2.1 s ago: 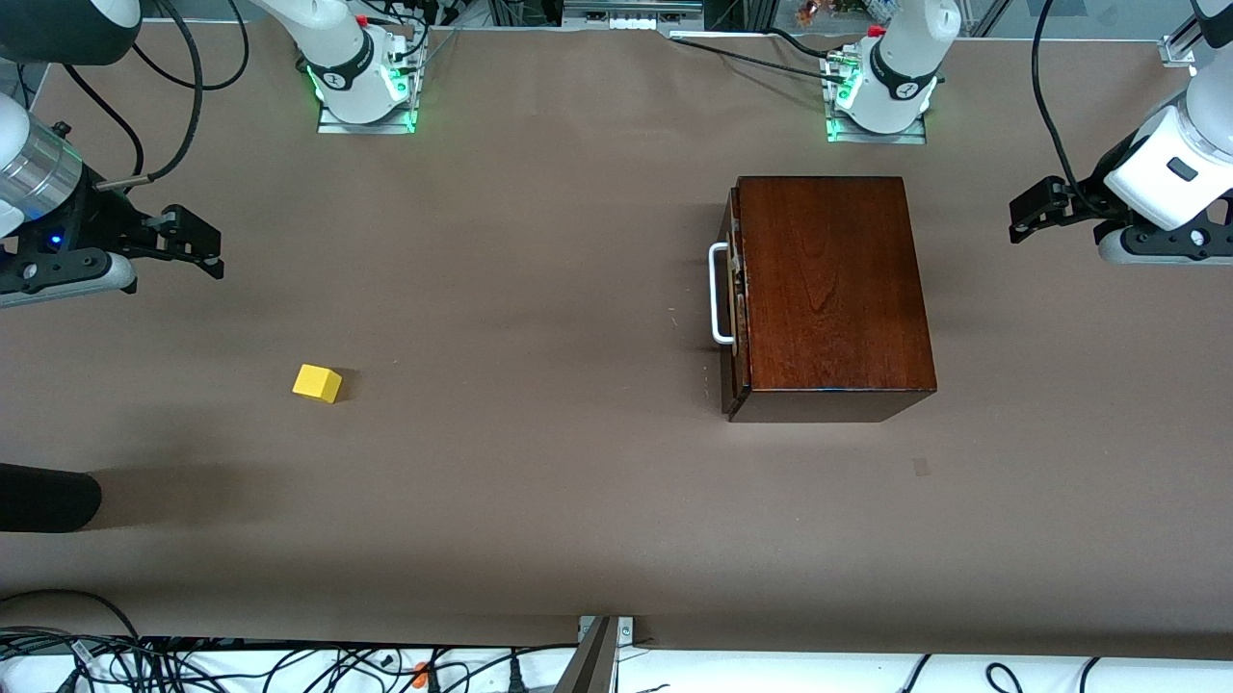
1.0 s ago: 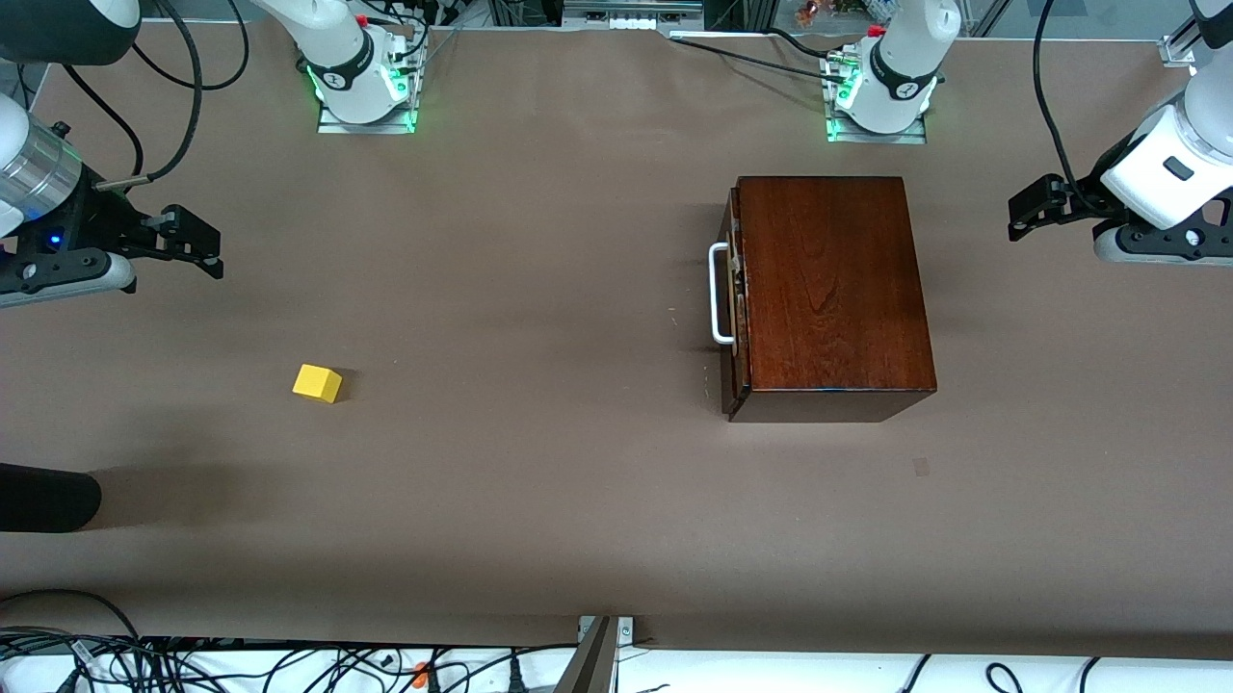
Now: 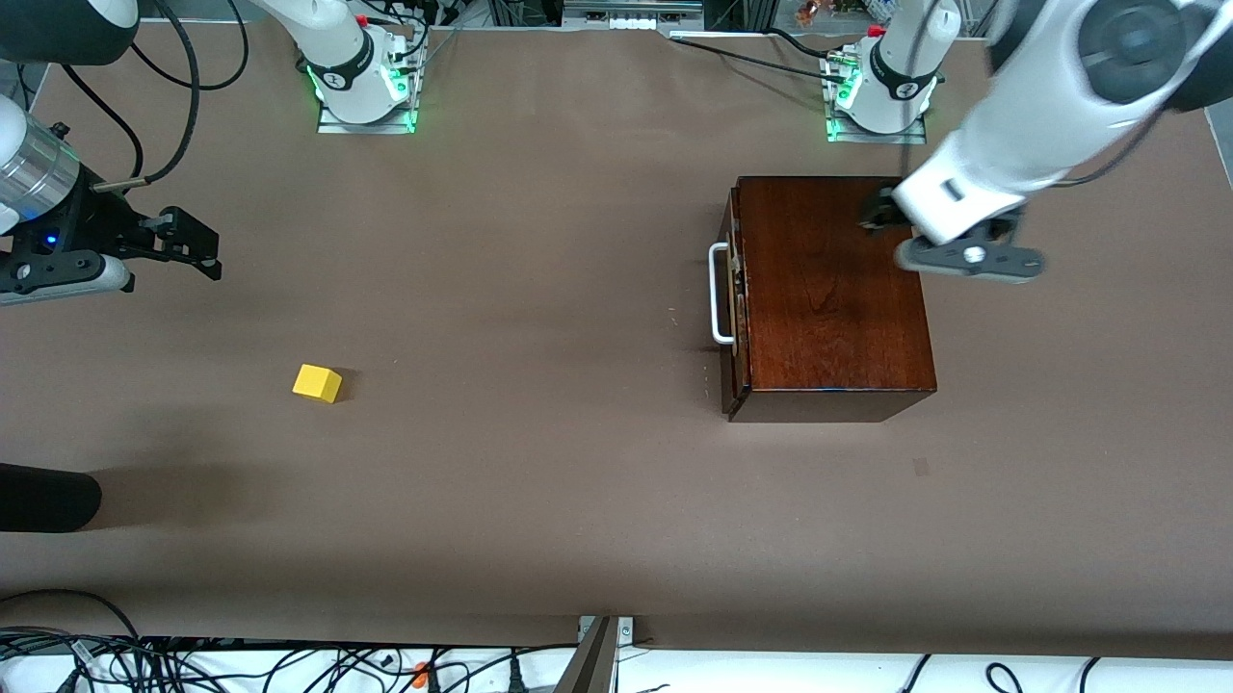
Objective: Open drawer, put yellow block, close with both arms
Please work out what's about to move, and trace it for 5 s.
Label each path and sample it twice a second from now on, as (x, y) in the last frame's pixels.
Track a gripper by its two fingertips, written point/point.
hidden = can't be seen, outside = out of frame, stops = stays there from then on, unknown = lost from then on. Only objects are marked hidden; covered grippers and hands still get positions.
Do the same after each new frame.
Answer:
wooden drawer with white handle: (813, 296) (813, 296) (813, 296) (813, 296) (813, 296) (813, 296) (813, 296) (809, 296) (790, 296) (759, 296) (752, 296)
robot's left gripper: (869, 230)/(942, 239) (741, 257)/(809, 261) (700, 272)/(763, 275) (677, 271)/(735, 274) (676, 272)/(732, 273) (673, 279)/(727, 280) (666, 283)/(720, 282) (661, 285)/(714, 283) (633, 282)/(686, 279) (608, 279)/(662, 275) (590, 280)/(644, 275)

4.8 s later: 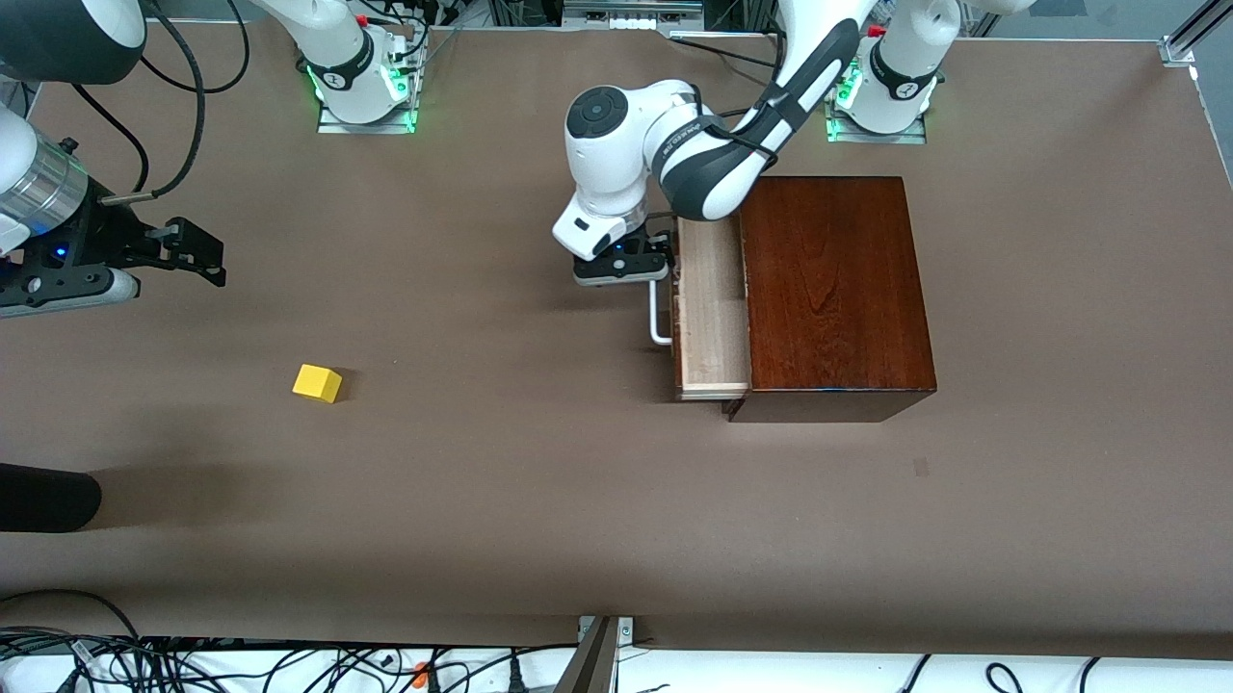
yellow block: (318, 383) (318, 383) (318, 383) (318, 383) (318, 383) (318, 383) (318, 383) (318, 383) (329, 385) (346, 387) (383, 375)
robot's left gripper: (601, 281)/(655, 276) (581, 278)/(636, 274) (625, 255)/(686, 252) (758, 250)/(831, 251) (885, 238)/(965, 244) (992, 221)/(1073, 222) (1005, 222)/(1084, 222) stops
robot's right gripper: (140, 289)/(218, 279) (140, 289)/(218, 279) (139, 289)/(217, 279) (140, 290)/(217, 281) (189, 327)/(258, 320) (247, 378)/(306, 373) (276, 374)/(328, 374) (277, 375)/(327, 378) (281, 379)/(329, 383) (293, 391)/(322, 392) (364, 387)/(395, 381)

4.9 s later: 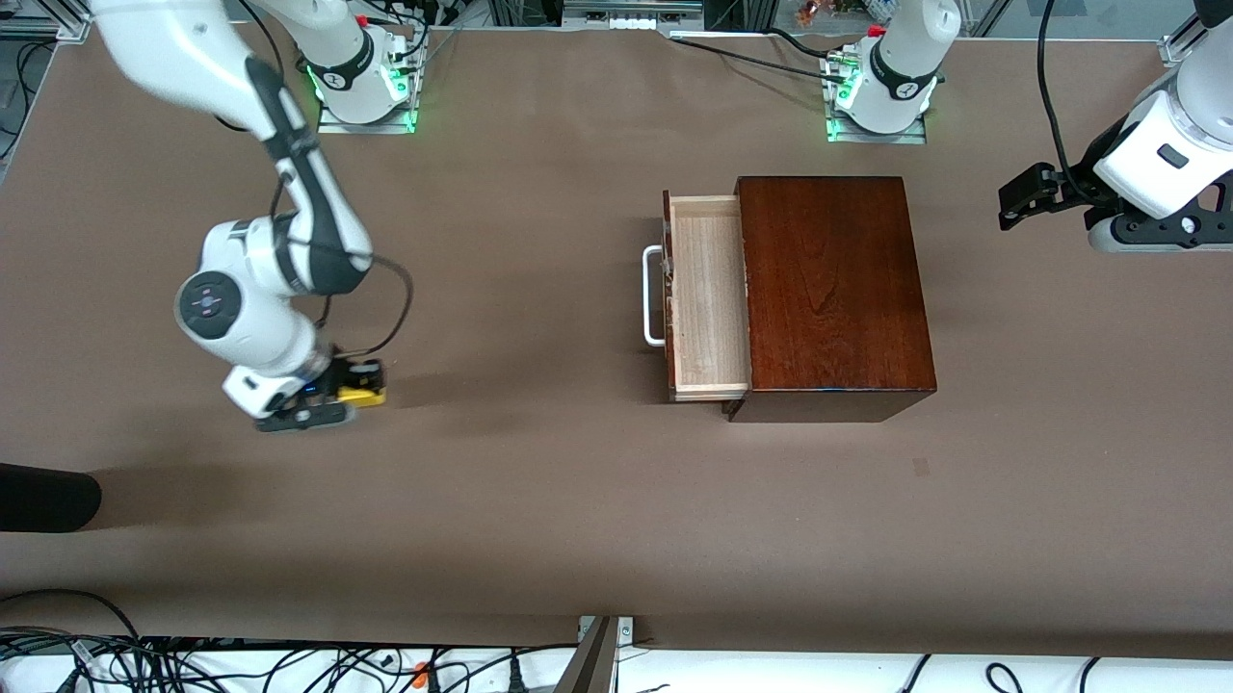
yellow block: (360, 389) (499, 305) (648, 237) (681, 240) (700, 248) (698, 261) stops
robot's left gripper: (1005, 221)/(1083, 221) (1005, 221)/(1084, 221) (1005, 220)/(1084, 219) (1005, 220)/(1084, 219) (1005, 220)/(1084, 219) (1005, 220)/(1084, 219) (1005, 220)/(1084, 219) (1005, 220)/(1084, 219) (1005, 220)/(1084, 219) (1005, 220)/(1084, 219) (955, 206)/(1032, 216)
robot's right gripper: (344, 393)/(375, 389) (492, 327)/(524, 308) (641, 249)/(660, 222) (685, 253)/(693, 224) (705, 258)/(711, 231) (703, 271)/(707, 244) (702, 274)/(705, 248) (703, 281)/(705, 255) (704, 290)/(707, 246) (669, 299)/(689, 245) (460, 373)/(513, 314)

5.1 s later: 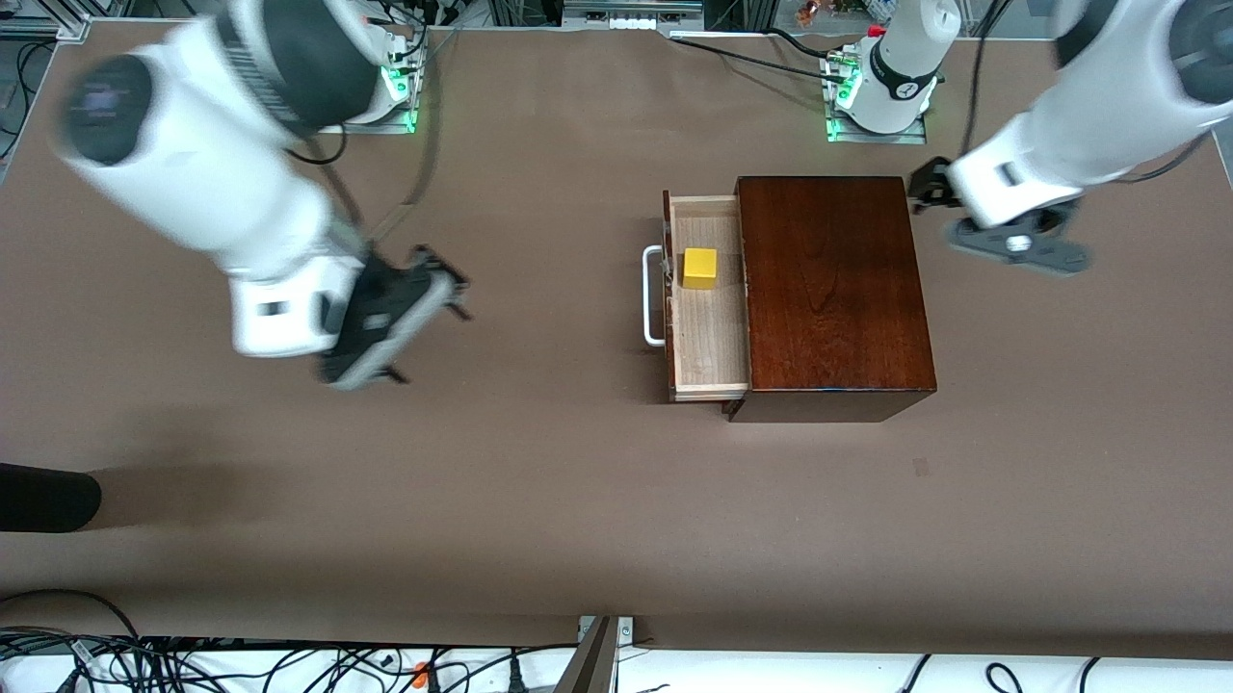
yellow block: (699, 268) (699, 268) (699, 268) (699, 268) (699, 268) (710, 268) (733, 268) hidden hidden hidden hidden
wooden drawer with white handle: (746, 296) (746, 296) (746, 296) (746, 296) (746, 296) (756, 296) (781, 296) (810, 296) stops
robot's left gripper: (919, 206)/(992, 225) (779, 206)/(823, 256) (647, 220)/(659, 279) (623, 243)/(614, 296) (627, 252)/(616, 302) (638, 258)/(626, 307) (671, 261)/(663, 313) (702, 276)/(697, 329) (710, 277)/(705, 331) (752, 245)/(766, 306) (913, 256)/(964, 315)
robot's right gripper: (401, 376)/(459, 319) (225, 324)/(298, 276) (149, 224)/(225, 205) (143, 213)/(222, 201) (142, 217)/(221, 204) stops

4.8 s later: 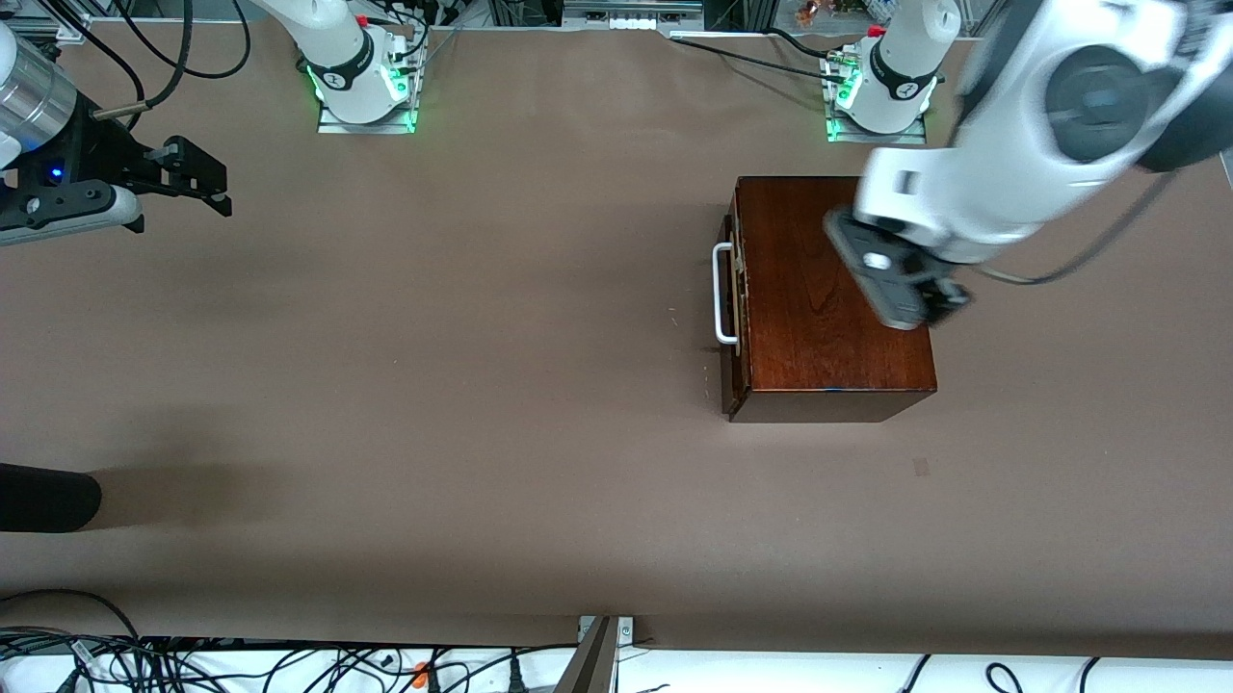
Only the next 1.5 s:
robot's left gripper: (862, 245)/(901, 307) (993, 266)/(1073, 298) (1026, 249)/(1106, 250) (1025, 245)/(1104, 245)

